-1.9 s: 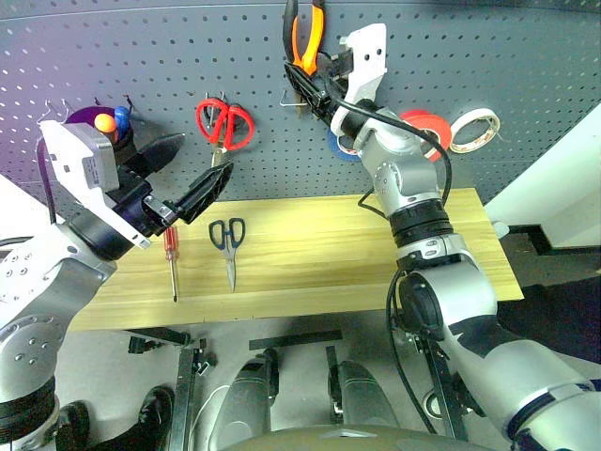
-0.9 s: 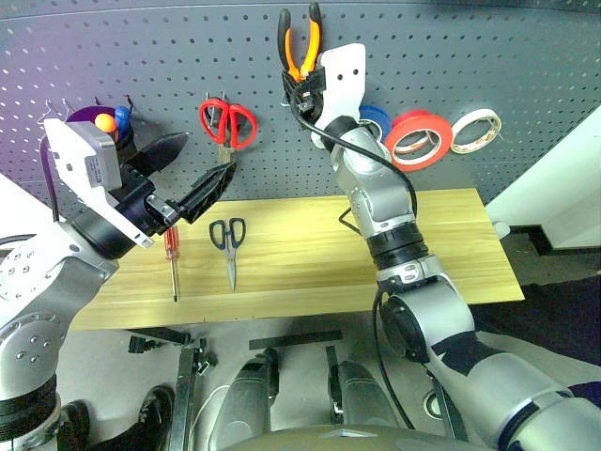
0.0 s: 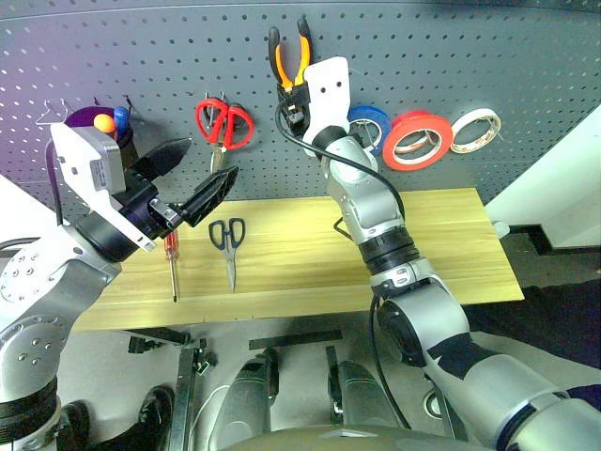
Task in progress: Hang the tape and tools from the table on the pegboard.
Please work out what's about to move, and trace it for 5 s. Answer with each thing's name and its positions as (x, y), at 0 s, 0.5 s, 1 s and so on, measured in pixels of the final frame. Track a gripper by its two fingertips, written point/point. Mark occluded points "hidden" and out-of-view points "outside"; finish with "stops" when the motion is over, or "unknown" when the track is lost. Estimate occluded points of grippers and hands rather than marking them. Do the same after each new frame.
orange and black pliers: (293, 74) (293, 82) (295, 82) (296, 83) (295, 83) (295, 83) (295, 82) (293, 79) (296, 70) (295, 58) (297, 51)
blue-handled scissors: (228, 248) (228, 248) (228, 248) (228, 248) (228, 248) (228, 248) (228, 248) (228, 248) (227, 243) (225, 238) (227, 234)
left gripper: (193, 138)/(239, 166) (192, 140)/(239, 167) (193, 141)/(239, 168) (197, 142)/(242, 170) (190, 161)/(233, 186) (183, 179)/(224, 202) (182, 216)/(221, 229) (172, 237)/(220, 240) (174, 251)/(224, 251) (190, 248)/(238, 246) (204, 243)/(252, 241)
right gripper: (279, 86)/(297, 84) (267, 95)/(302, 88) (274, 87)/(315, 77) (281, 54)/(334, 41) (289, 103)/(335, 81) (297, 152)/(336, 121) (298, 212)/(324, 178) (303, 219)/(328, 185) (325, 233)/(340, 194) (335, 235)/(347, 194) (334, 234)/(347, 194)

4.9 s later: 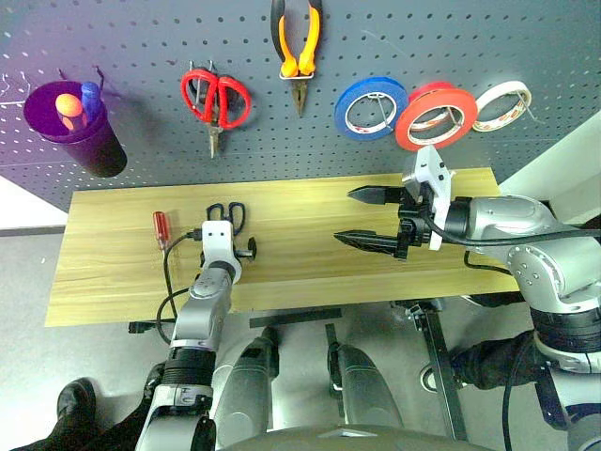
orange and black pliers: (297, 52) (297, 49) (298, 47) (297, 45) (296, 45) (295, 45) (299, 45) (302, 44) (304, 44) stops
blue-handled scissors: (227, 234) (228, 233) (229, 232) (230, 231) (231, 229) (231, 226) (226, 231) (227, 231) (230, 225) (237, 220) (245, 210)
left gripper: (204, 243)/(253, 241) (202, 244)/(251, 241) (201, 244)/(249, 241) (202, 243)/(247, 239) (214, 240)/(240, 239) (226, 238)/(234, 239) (222, 243)/(230, 244) (223, 243)/(230, 244) (227, 237)/(234, 238) (233, 236)/(241, 237) (237, 228)/(246, 230)
right gripper: (333, 235)/(347, 195) (334, 232)/(349, 192) (335, 229)/(352, 190) (337, 225)/(354, 188) (339, 220)/(357, 183) (341, 214)/(361, 178) (348, 238)/(357, 199) (359, 239)/(361, 196) (363, 234)/(365, 191) (367, 230)/(368, 186) (371, 225)/(372, 180)

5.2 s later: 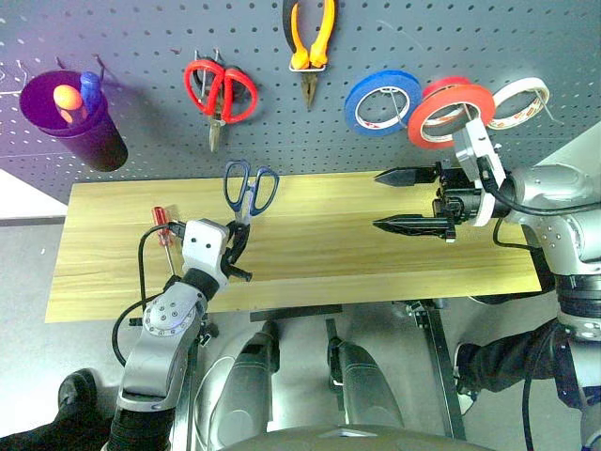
orange and black pliers: (309, 43) (308, 45) (307, 48) (306, 54) stops
blue-handled scissors: (247, 204) (249, 192) (242, 172) (236, 161) (221, 152) (211, 143) (211, 143) (216, 137) (217, 134) (226, 136) (226, 131)
left gripper: (238, 222)/(248, 225) (237, 208)/(249, 212) (230, 188)/(243, 194) (224, 179)/(237, 185) (208, 173)/(223, 179) (198, 164)/(213, 170) (199, 166)/(214, 172) (205, 162)/(219, 169) (208, 160)/(221, 166) (219, 160)/(230, 166) (220, 152)/(230, 158)
right gripper: (373, 223)/(374, 179) (386, 226)/(382, 181) (396, 210)/(393, 167) (393, 204)/(391, 163) (393, 205)/(391, 169) (397, 199)/(393, 164) (402, 199)/(394, 164) (408, 196)/(400, 159) (426, 184)/(414, 145) (436, 180)/(419, 140) (431, 186)/(417, 148)

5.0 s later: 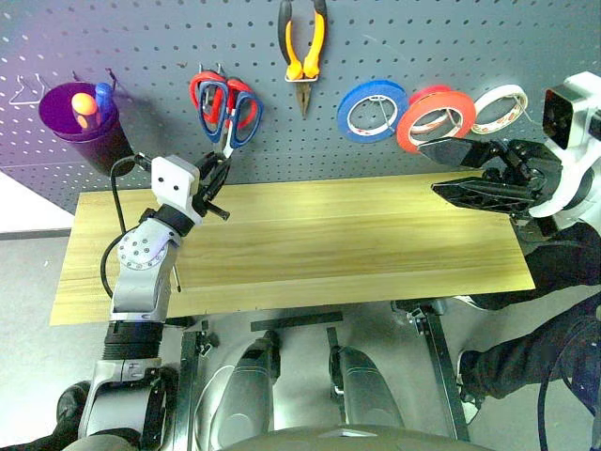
orange and black pliers: (302, 54) (302, 54) (302, 54) (302, 54) (302, 55) (299, 57) (294, 60) stops
blue-handled scissors: (226, 131) (226, 131) (226, 129) (228, 129) (229, 127) (235, 121) (235, 118) (235, 123) (234, 120) (236, 127) (237, 126)
left gripper: (220, 152)/(230, 158) (220, 152)/(230, 158) (220, 151)/(230, 156) (222, 151)/(233, 157) (223, 149)/(234, 154) (230, 143)/(240, 148) (229, 140)/(240, 146) (231, 145)/(241, 151) (229, 142)/(239, 148) (231, 148)/(241, 154) (232, 148)/(242, 154)
right gripper: (431, 186)/(417, 148) (429, 190)/(416, 151) (425, 192)/(413, 153) (423, 193)/(411, 154) (416, 197)/(406, 159) (411, 200)/(404, 162) (410, 203)/(404, 166) (409, 204)/(403, 166) (409, 202)/(404, 165) stops

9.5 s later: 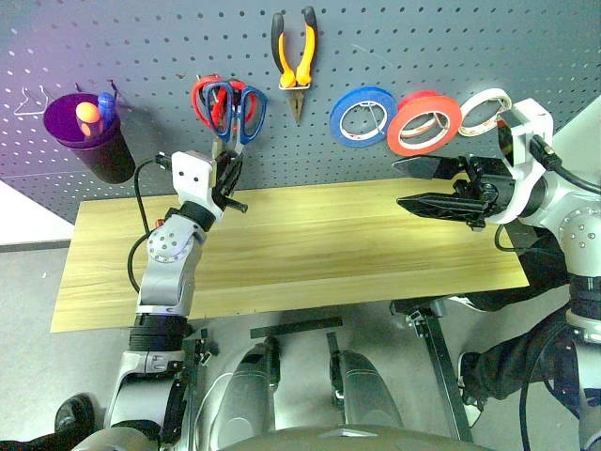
blue-handled scissors: (237, 129) (240, 126) (244, 124) (247, 121) (246, 119) (246, 117) (245, 115) (239, 115) (230, 123) (221, 129) (220, 130)
left gripper: (233, 150)/(242, 154) (237, 149)/(246, 153) (240, 147)/(250, 151) (243, 144)/(253, 148) (242, 141)/(251, 146) (242, 140)/(252, 145) (243, 138)/(252, 143) (232, 138)/(254, 142) (216, 142)/(260, 148) (207, 152)/(254, 159) (178, 188)/(226, 195)
right gripper: (396, 201)/(392, 164) (396, 201)/(392, 165) (396, 201)/(392, 165) (395, 201)/(392, 165) (392, 204)/(389, 168) (392, 204)/(389, 168) (392, 203)/(389, 167) (392, 202)/(389, 166) (391, 202)/(388, 166) (390, 203)/(386, 167) (385, 206)/(378, 170)

